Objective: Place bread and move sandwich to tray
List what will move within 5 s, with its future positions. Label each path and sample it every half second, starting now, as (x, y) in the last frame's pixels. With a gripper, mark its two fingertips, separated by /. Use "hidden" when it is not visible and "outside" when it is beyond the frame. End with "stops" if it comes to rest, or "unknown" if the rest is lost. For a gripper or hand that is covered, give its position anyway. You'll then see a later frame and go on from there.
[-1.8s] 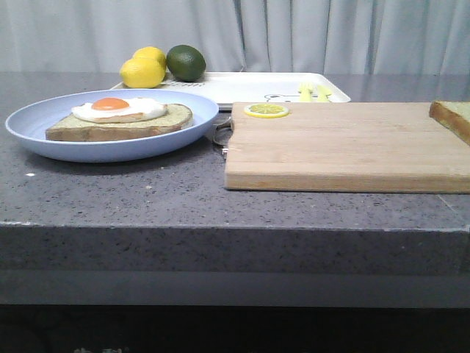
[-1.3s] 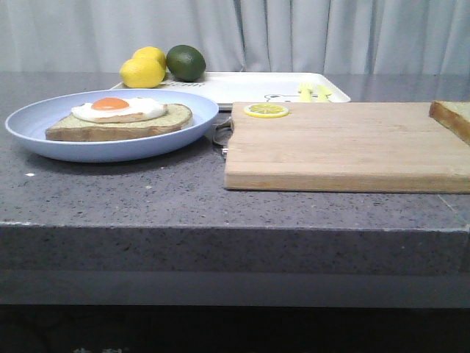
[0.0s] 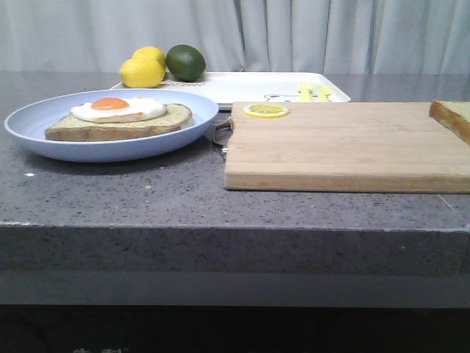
plain bread slice: (455, 118) (455, 118) (455, 118) (455, 118) (455, 118) (455, 118) (451, 120) (334, 66) (172, 21) (104, 73) (100, 93)
robot's right gripper: outside outside outside outside outside outside outside outside outside (154, 53)/(158, 61) (158, 73)/(168, 89)

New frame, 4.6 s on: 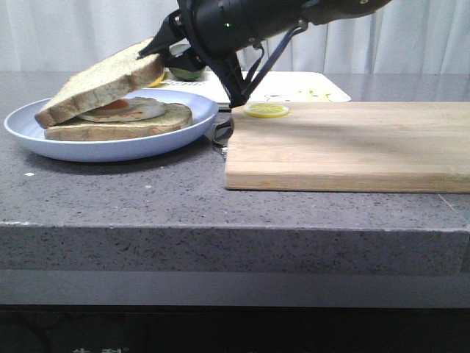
plain bread slice: (101, 84) (100, 95) (101, 95) (102, 94) (102, 94) (101, 94) (99, 94) (94, 83) (97, 61) (138, 13) (169, 33)
light blue plate: (112, 126) (112, 126) (112, 126) (112, 126) (111, 127) (109, 127) (108, 127) (100, 118) (100, 96) (144, 39) (176, 58)
sandwich base bread slice: (120, 124) (120, 124) (120, 124) (120, 124) (119, 124) (117, 125) (115, 125) (106, 116) (106, 93) (149, 39) (180, 57)
fried egg: (119, 110) (119, 110) (119, 110) (119, 110) (118, 110) (117, 110) (116, 111) (108, 101) (109, 79) (148, 27) (178, 46)
robot's left gripper: outside outside outside outside outside outside/(4, 91) outside/(26, 129) (8, 128)/(13, 127) (6, 56)/(8, 55) (89, 23)/(90, 22) (146, 69)/(147, 68)
robot's right gripper: (154, 56)/(159, 64) (160, 73)/(172, 93) outside/(219, 25) outside outside outside outside outside outside outside outside

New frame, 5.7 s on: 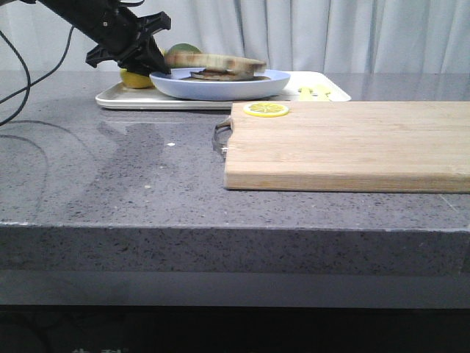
robot's left gripper: (162, 73)/(168, 70) (157, 55)/(165, 51) (146, 14)/(146, 14) outside outside outside outside outside outside outside outside

